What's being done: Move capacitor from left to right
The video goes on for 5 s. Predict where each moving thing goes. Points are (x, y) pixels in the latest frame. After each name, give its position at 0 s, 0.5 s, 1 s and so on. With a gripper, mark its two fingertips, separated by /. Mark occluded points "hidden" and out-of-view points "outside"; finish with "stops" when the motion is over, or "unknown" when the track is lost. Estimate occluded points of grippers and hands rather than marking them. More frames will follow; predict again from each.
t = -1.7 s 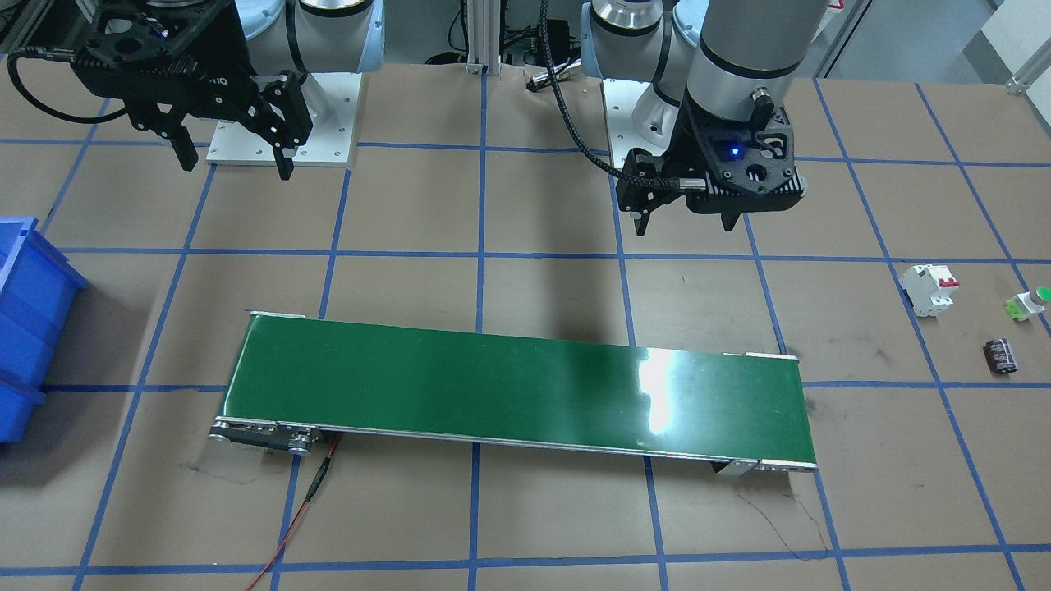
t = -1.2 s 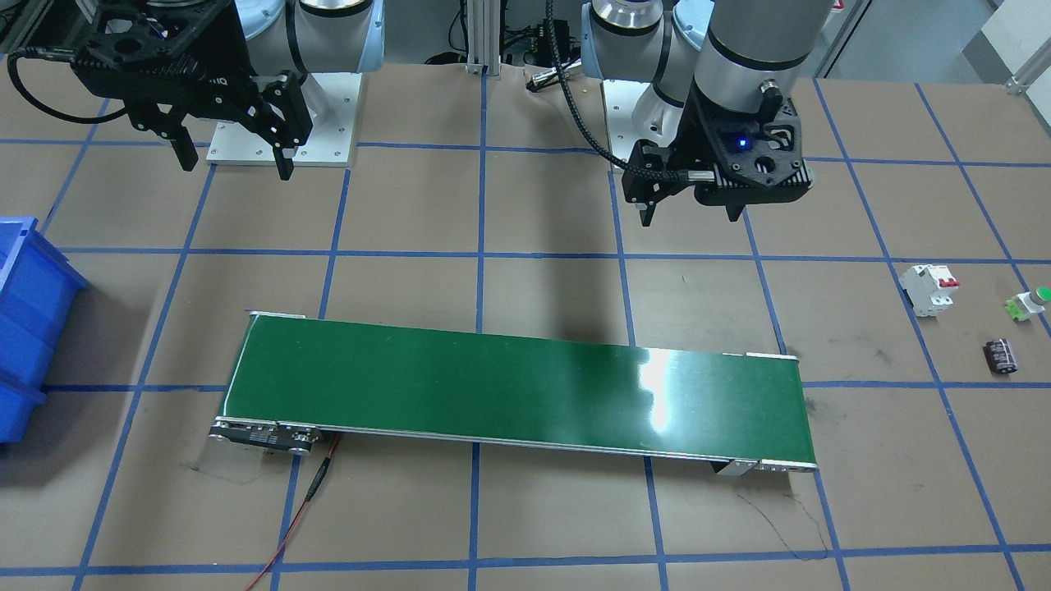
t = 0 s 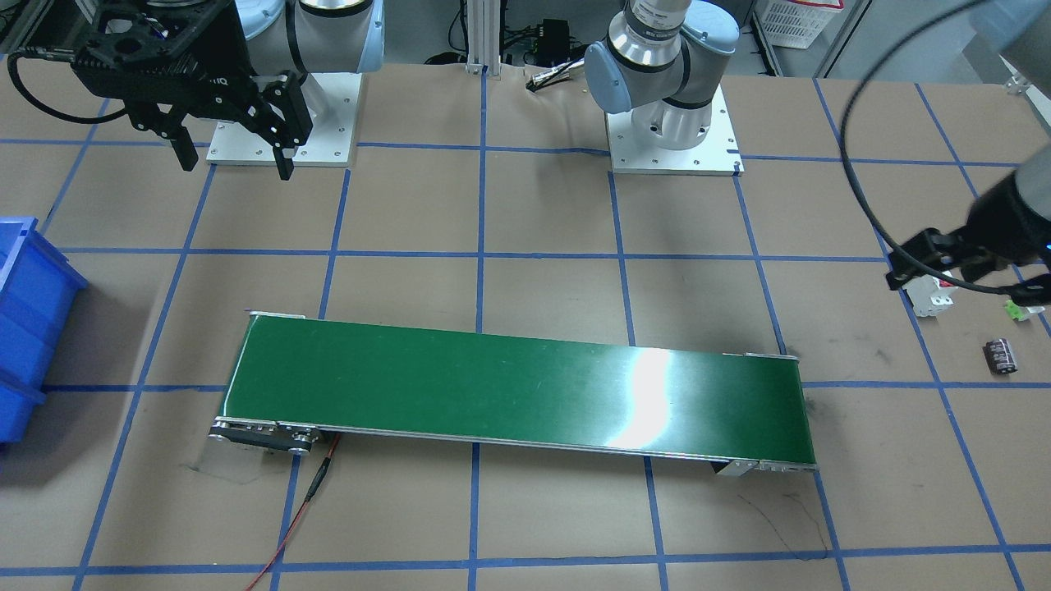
small black cylindrical capacitor: (1000, 356) (1000, 356) (1000, 356) (1000, 356) (1000, 356) (1000, 356) (1003, 353) (1011, 344) (960, 353) (876, 372) (811, 389)
robot's left gripper: (960, 277)/(891, 282) (1045, 320)/(982, 318) outside/(1001, 341) (1049, 365)/(993, 357) (1042, 362)/(988, 353) (1025, 367)/(978, 359) (1010, 365)/(988, 361) (1019, 348)/(999, 345) (982, 354)/(961, 352) (883, 378)/(861, 375) (804, 398)/(781, 395)

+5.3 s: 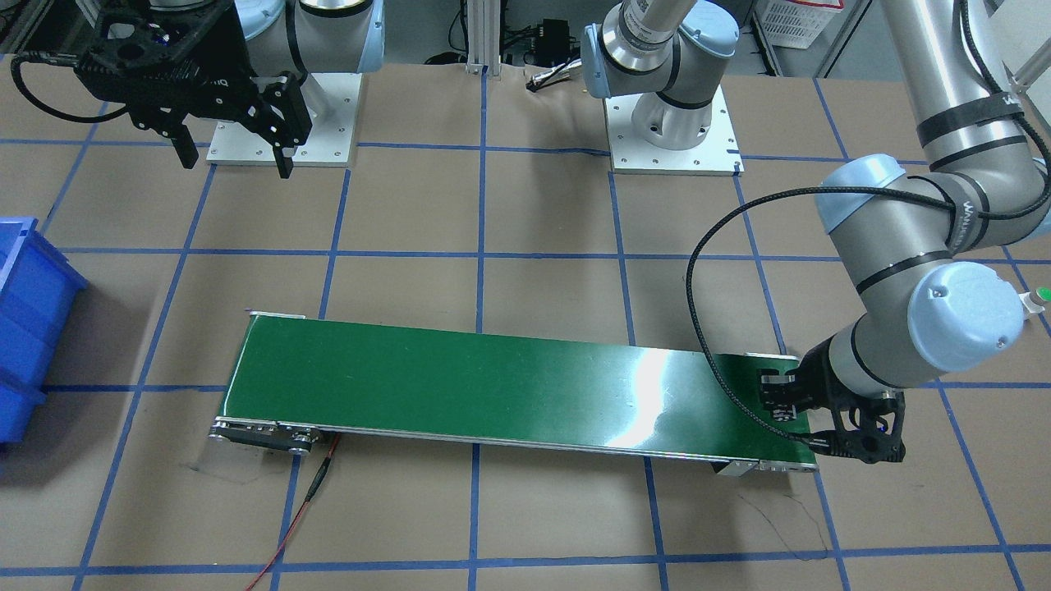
small black cylindrical capacitor: (780, 397) (762, 405) (737, 406) (704, 400) (673, 396) (643, 394) (614, 392) (583, 389) (553, 386) (524, 384) (495, 382)
robot's left gripper: (790, 404)/(767, 401) (772, 420)/(749, 418) (754, 407)/(730, 405) (746, 389)/(686, 387) (741, 309)/(671, 308) (722, 234)/(645, 229) (736, 237)/(654, 228) (724, 239)/(642, 228) (709, 230)/(630, 217) stops
robot's right gripper: (290, 170)/(202, 160) (290, 170)/(202, 160) (290, 170)/(202, 160) (290, 170)/(202, 160) (290, 171)/(200, 162) (298, 220)/(212, 215) (324, 291)/(249, 289) (368, 335)/(299, 339) (355, 354)/(290, 361) (341, 366)/(276, 375) (345, 371)/(282, 380)

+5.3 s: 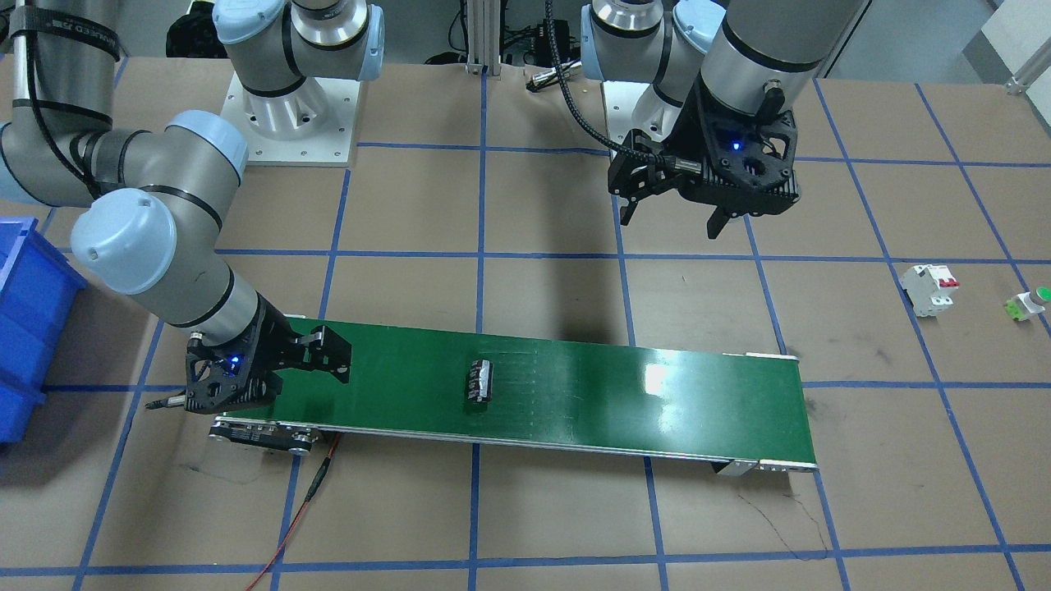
small black cylindrical capacitor: (479, 381) (453, 380) (423, 378) (392, 375) (362, 373) (332, 373) (303, 374) hidden hidden hidden hidden
robot's right gripper: (348, 374)/(285, 383) (349, 370)/(287, 379) (351, 368)/(290, 372) (385, 362)/(325, 361) (384, 364)/(324, 361) (365, 368)/(322, 365) (327, 371)/(303, 370) (238, 371)/(211, 371) (64, 342)/(32, 346) outside outside

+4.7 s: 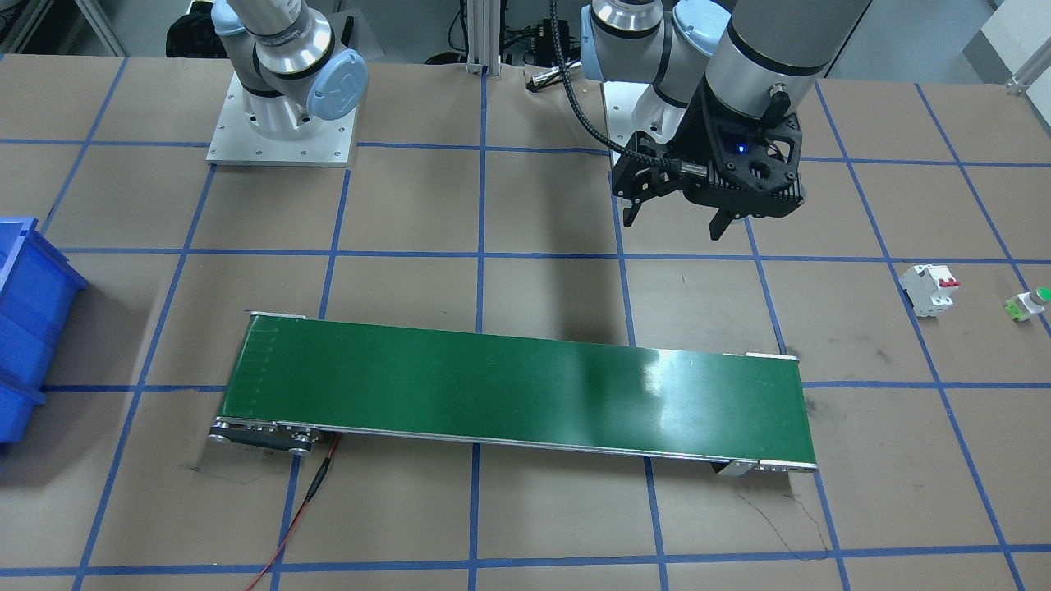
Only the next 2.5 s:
robot's right gripper: outside outside outside (20, 242)/outside (145, 173)/(50, 190) (283, 161)/(191, 169)

